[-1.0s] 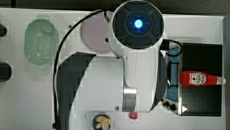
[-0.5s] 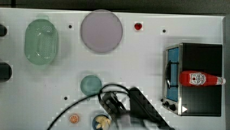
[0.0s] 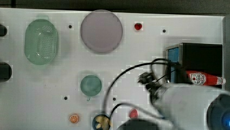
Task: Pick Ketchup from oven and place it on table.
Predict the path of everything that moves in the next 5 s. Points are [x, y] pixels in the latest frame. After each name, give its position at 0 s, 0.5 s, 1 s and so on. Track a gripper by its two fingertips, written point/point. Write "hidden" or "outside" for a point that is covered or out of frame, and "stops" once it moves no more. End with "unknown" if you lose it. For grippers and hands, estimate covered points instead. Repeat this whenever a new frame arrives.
red ketchup bottle: [201, 79] [201, 79] [201, 79] [201, 78] [208, 78] [190, 70] [153, 63] [130, 72] [128, 75] [130, 73] [127, 70]
gripper: [160, 102]/[149, 80] [197, 96]/[194, 75] [211, 90]/[210, 70] [194, 91]/[192, 73] [203, 88]/[202, 76] [187, 84]/[184, 71] [139, 67]/[133, 55] [123, 78]/[119, 67] [123, 86]/[120, 77] [123, 82]/[120, 73] [124, 78]/[119, 62]

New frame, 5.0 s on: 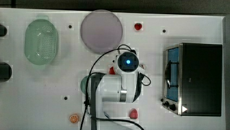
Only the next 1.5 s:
gripper: [124, 78]/[119, 63] [129, 66]/[123, 45] [130, 71]/[123, 45] [134, 74]/[128, 50]

